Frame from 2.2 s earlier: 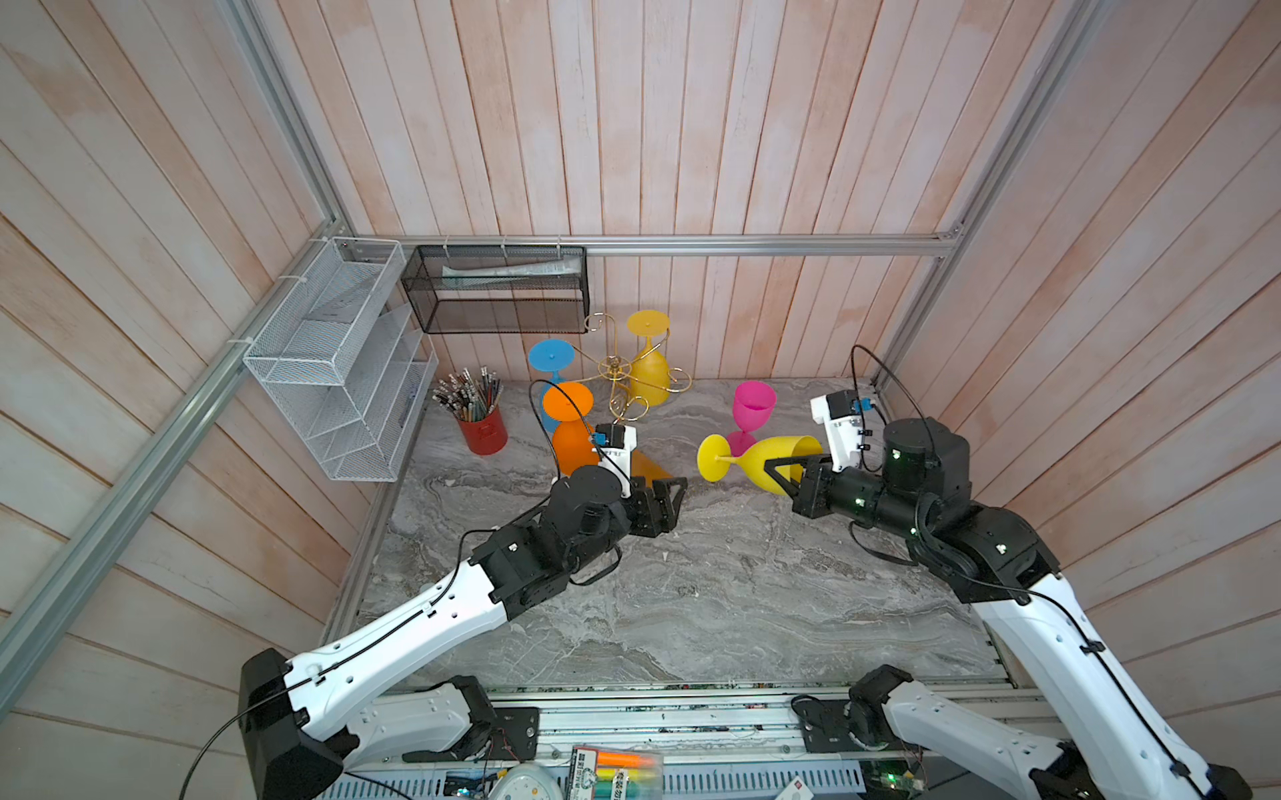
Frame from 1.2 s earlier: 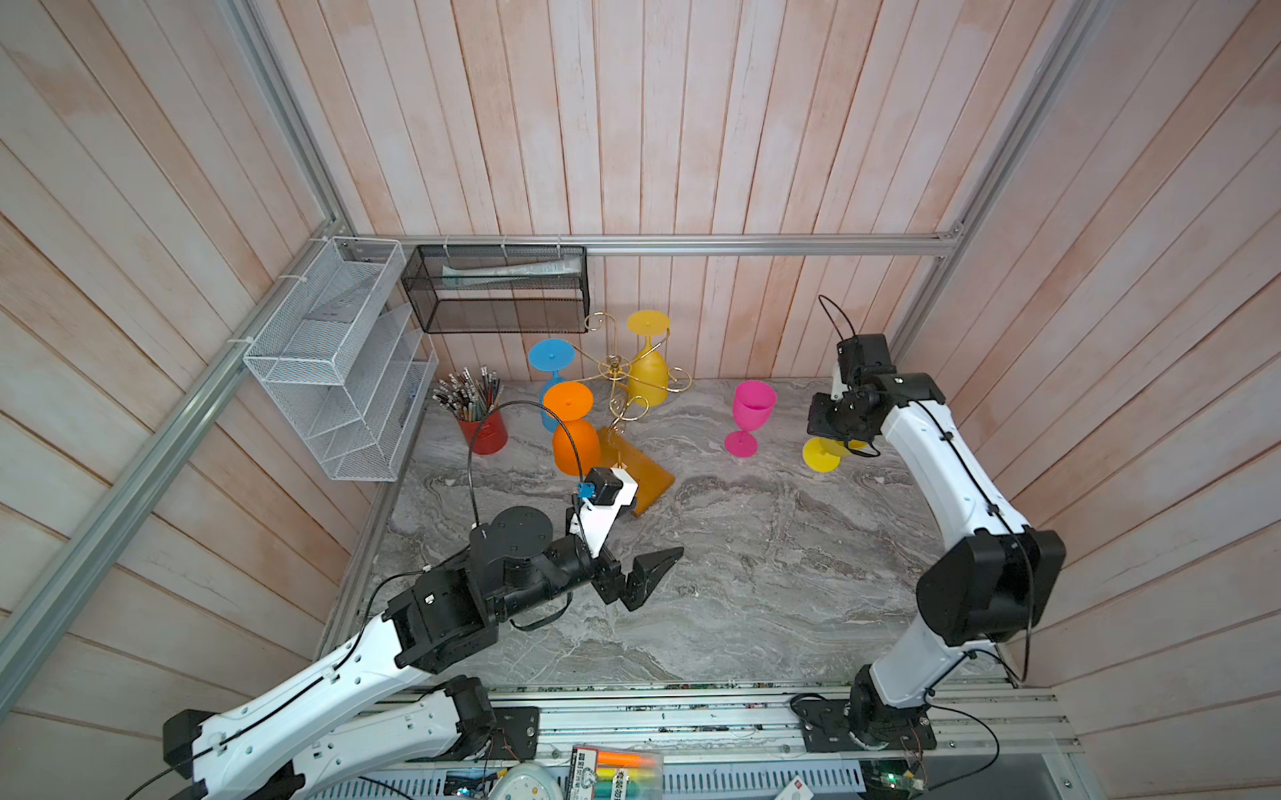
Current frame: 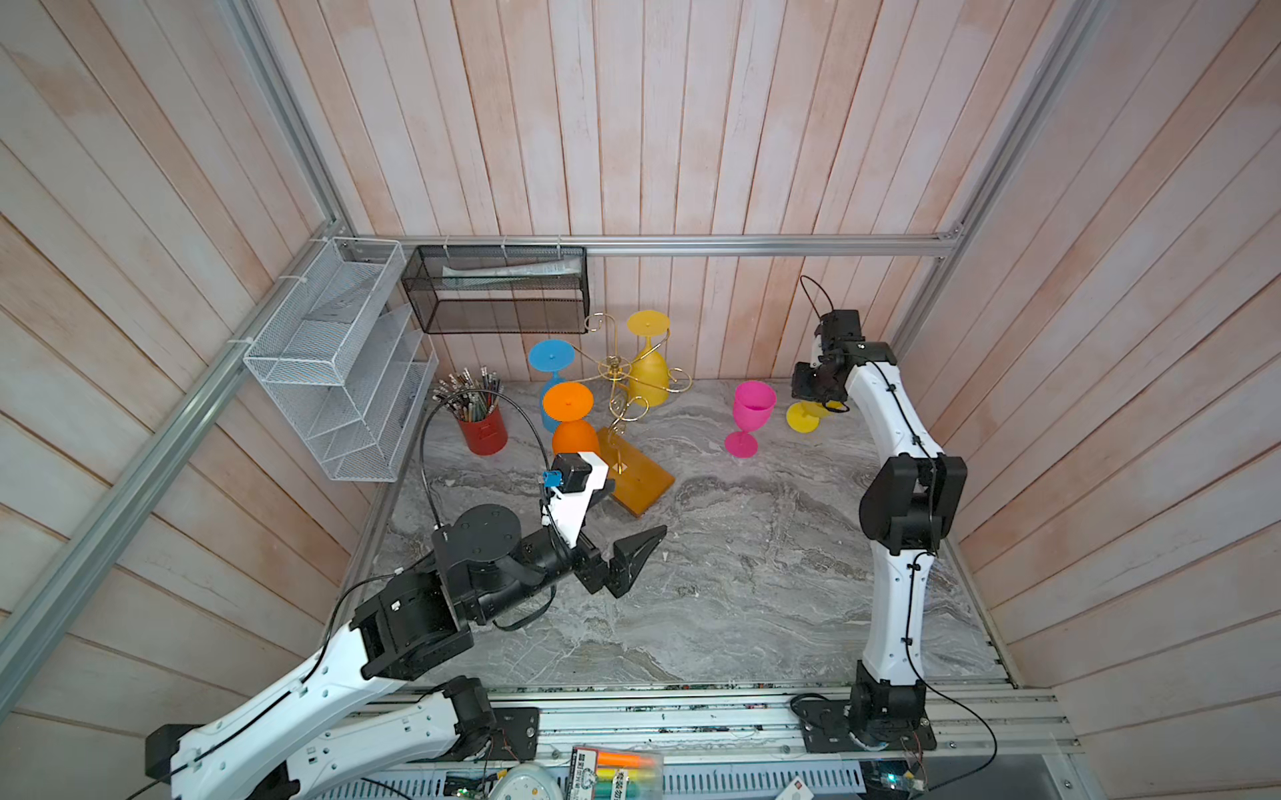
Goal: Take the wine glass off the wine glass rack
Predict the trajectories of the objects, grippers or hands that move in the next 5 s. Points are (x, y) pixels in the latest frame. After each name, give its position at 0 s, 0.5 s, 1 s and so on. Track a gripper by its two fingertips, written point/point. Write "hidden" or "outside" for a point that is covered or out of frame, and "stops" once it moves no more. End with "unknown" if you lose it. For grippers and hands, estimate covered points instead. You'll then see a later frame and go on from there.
orange wine glass: (572, 432) (572, 432) (572, 432) (572, 432) (572, 432) (572, 432) (572, 433) (574, 429) (566, 418) (566, 414) (559, 409)
robot's left gripper: (617, 485)/(665, 530) (607, 479)/(658, 519) (569, 461)/(630, 482) (533, 440)/(583, 431) (535, 415)/(564, 393) (545, 412)/(569, 389) (557, 406)/(570, 391) (563, 401)/(566, 396) (563, 399)/(564, 398) (562, 395)/(563, 394) (557, 387)/(557, 386)
robot's right gripper: (801, 391)/(803, 392) (796, 375)/(812, 377) (800, 343)/(830, 345) (759, 374)/(790, 373) (711, 430)/(739, 415) (700, 448)/(726, 427) stops

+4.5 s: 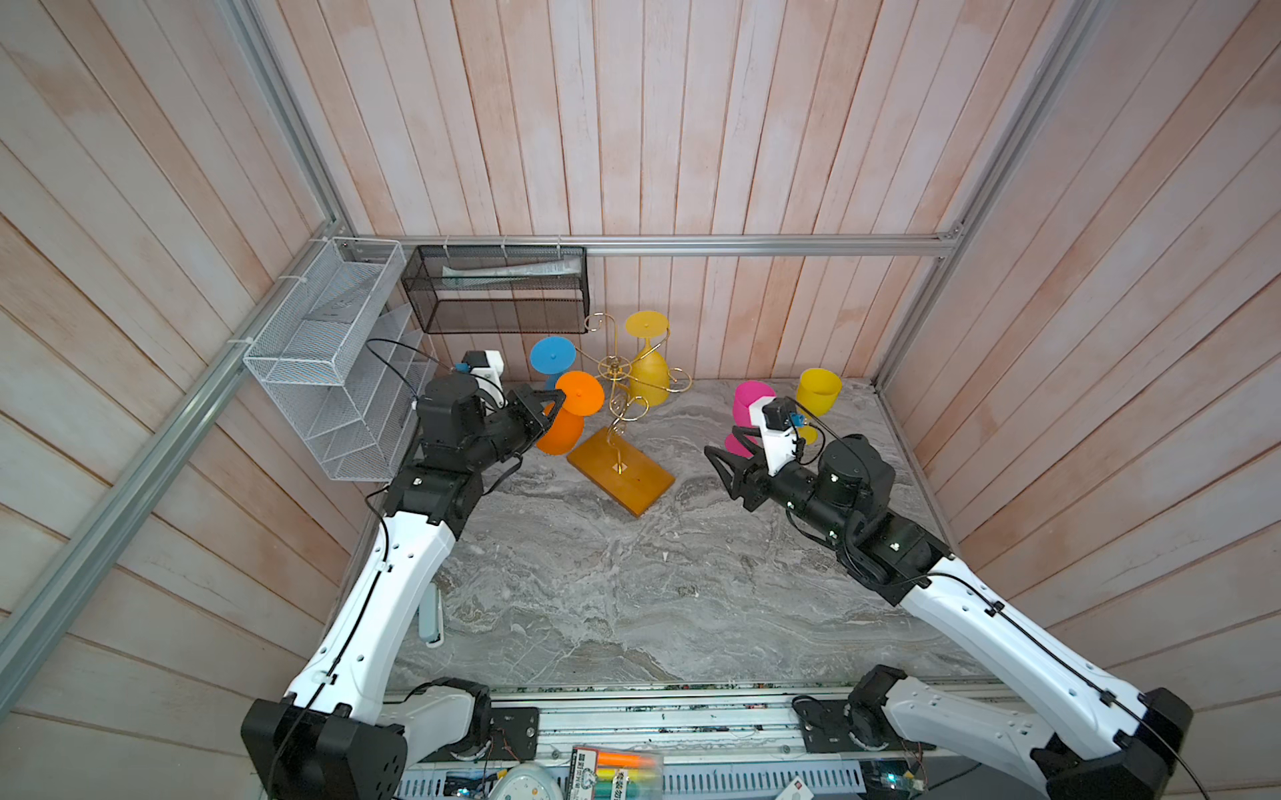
orange wine glass: (566, 414) (559, 410) (554, 408) (550, 407) (546, 406) (540, 401) (545, 396) (558, 395) (568, 386) (568, 387) (564, 398)
robot's left gripper: (562, 395)/(563, 395) (557, 387)/(558, 386) (553, 386)/(553, 385) (547, 386)/(547, 385) (541, 386)/(542, 386) (539, 384)/(539, 383) (543, 377)/(544, 377) (564, 379)/(565, 378) (569, 363)/(569, 362) (574, 367)/(574, 366) (563, 380)/(563, 380)

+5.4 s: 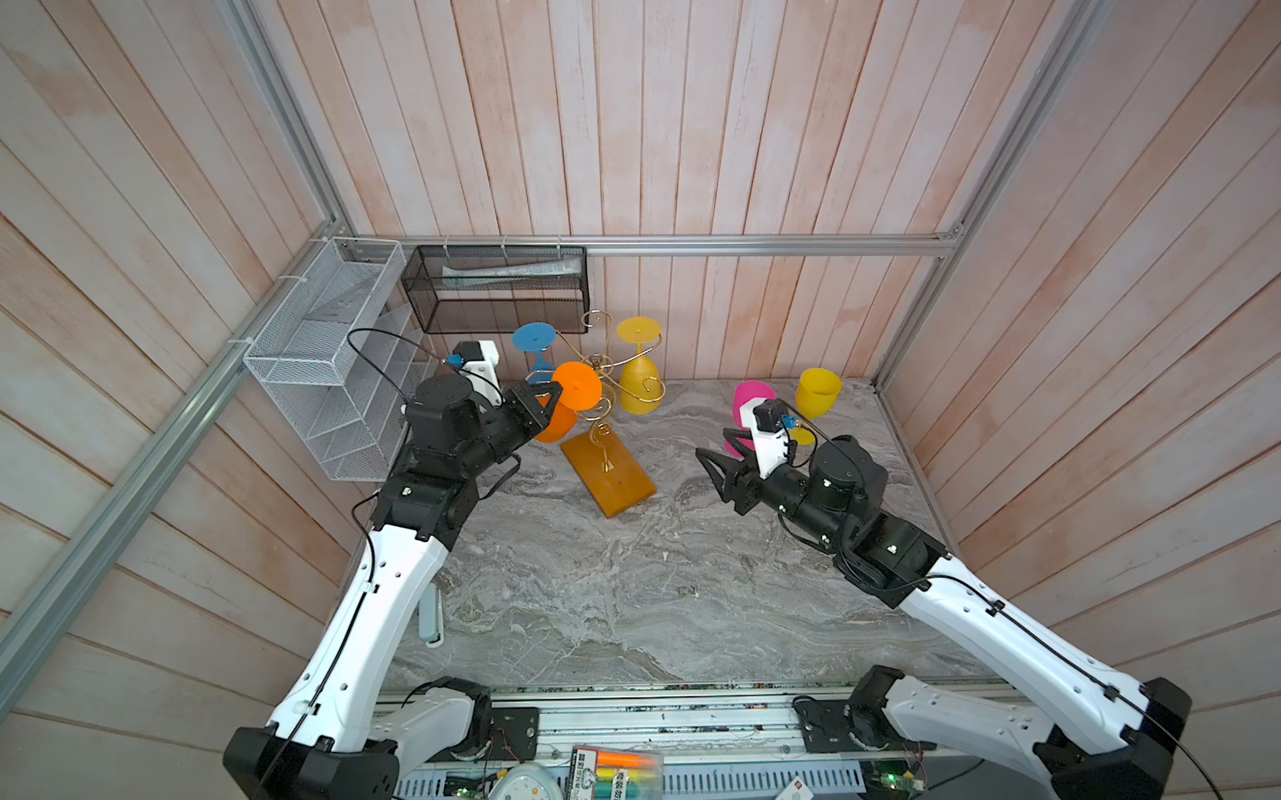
orange wine glass: (560, 404) (549, 416) (567, 454) (616, 479) (673, 484) (729, 489) (745, 478) (752, 462) stops
robot's left gripper: (558, 387)/(559, 387) (548, 398)/(548, 398) (552, 441)/(553, 441) (661, 537)/(662, 537) (720, 570)/(721, 570) (757, 565)/(758, 566) (765, 527)/(766, 528) (767, 516)/(767, 516) (777, 515)/(778, 515) (777, 513)/(785, 529) (757, 472)/(788, 524)
robot's right gripper: (698, 451)/(723, 433) (697, 452)/(722, 435) (701, 457)/(725, 444) (736, 468)/(760, 468) (793, 465)/(816, 478) (815, 466)/(833, 485) (815, 477)/(828, 498) (803, 485)/(812, 505) (786, 489)/(793, 505) (788, 495)/(789, 496) (797, 482)/(798, 483)

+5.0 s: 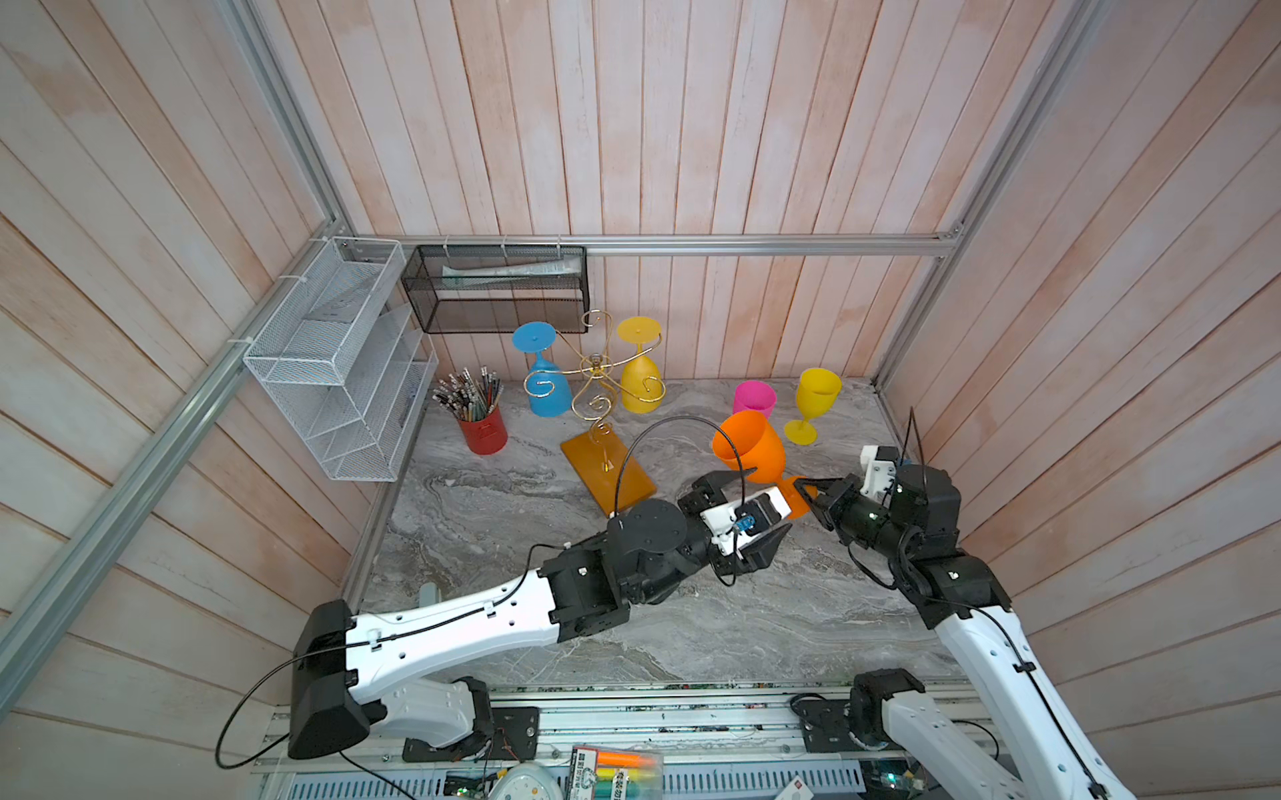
orange wine glass: (759, 458) (761, 458) (763, 458) (762, 459) (759, 463) (759, 465) (761, 466) (749, 444) (744, 464) (732, 465) (719, 462)
robot's left gripper: (757, 472)/(788, 525) (755, 467)/(780, 511) (757, 480)/(775, 511) (731, 448)/(755, 487) (736, 448)/(757, 481) (746, 458)/(761, 484) (761, 473)/(762, 474) (758, 450)/(759, 451) (764, 471)/(764, 472) (745, 460)/(746, 461) (737, 463)/(738, 464)
robot's right gripper: (797, 482)/(798, 483) (810, 479)/(810, 480) (809, 475)/(810, 476) (805, 475)/(806, 476) (802, 475)/(803, 476) (803, 475)/(804, 476) (804, 476)/(805, 476) (823, 456)/(852, 473) (875, 447)/(908, 472) (876, 447)/(907, 472) (868, 451)/(896, 475)

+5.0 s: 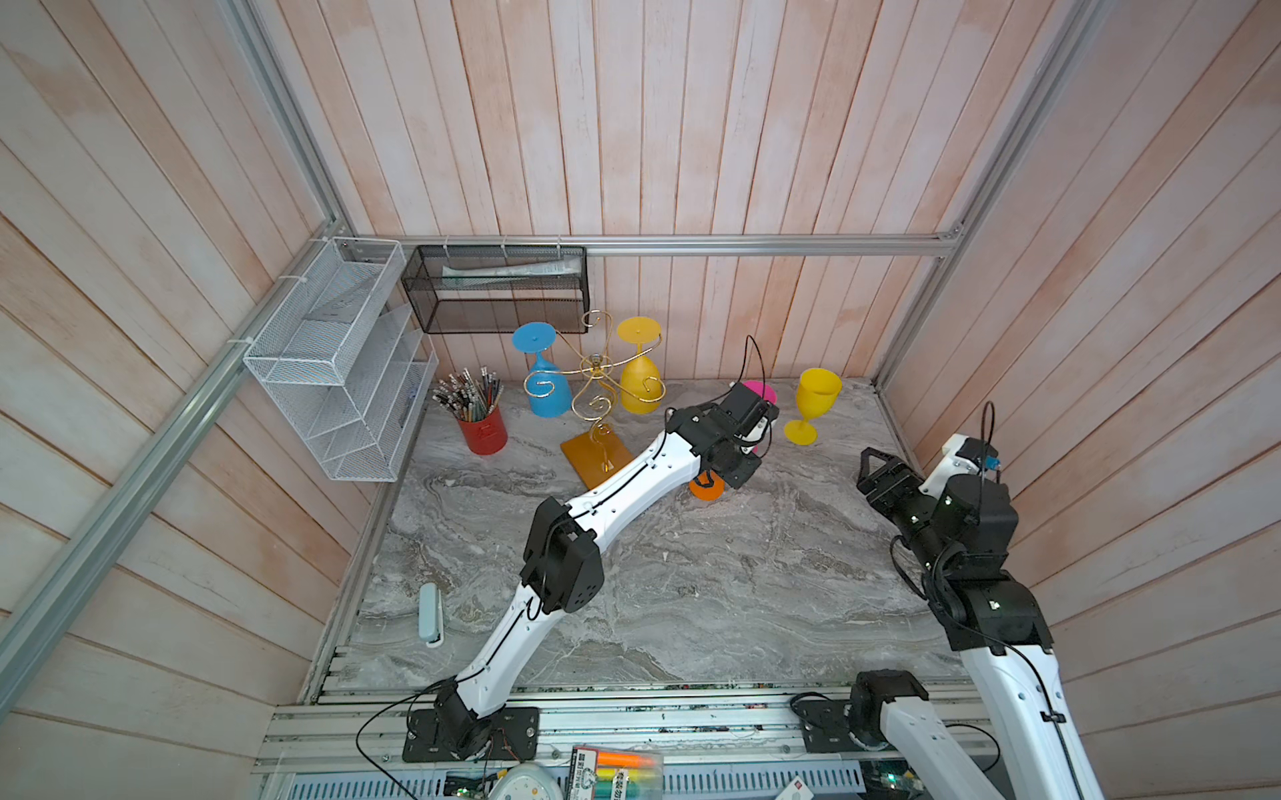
robot's left gripper: (737, 463)/(738, 464) (725, 449)/(747, 469) (726, 430)/(760, 462) (734, 408)/(773, 443) (726, 388)/(770, 425) (670, 373)/(720, 404) (597, 355)/(653, 373) (519, 363)/(572, 358) (479, 370)/(517, 348) (500, 366)/(525, 341) (515, 356)/(534, 331)
robot's right gripper: (868, 451)/(896, 475) (864, 448)/(892, 471) (864, 445)/(892, 468) (869, 442)/(898, 465) (873, 435)/(901, 457) (844, 428)/(874, 443) (754, 439)/(788, 439) (709, 443)/(744, 436) (682, 462)/(714, 443) (669, 479)/(700, 454) (679, 476)/(710, 451)

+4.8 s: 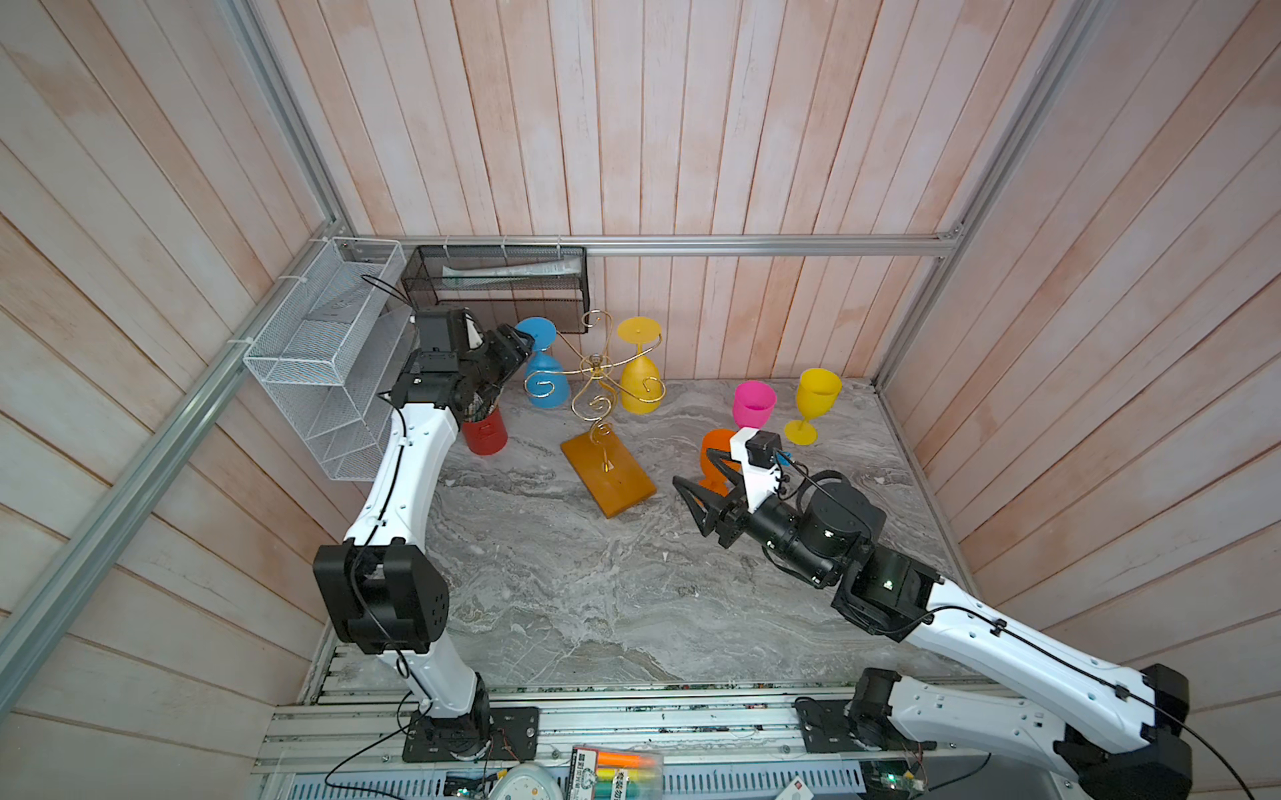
robot's left gripper: (510, 364)/(532, 339) (517, 345)/(532, 323) (520, 338)/(529, 323) (526, 334)/(527, 332) (524, 326)/(524, 325) (519, 321)/(519, 320) (517, 321)/(518, 320) (526, 321)/(526, 321) (548, 325)/(548, 325) (539, 338)/(540, 337) (502, 346)/(502, 346)

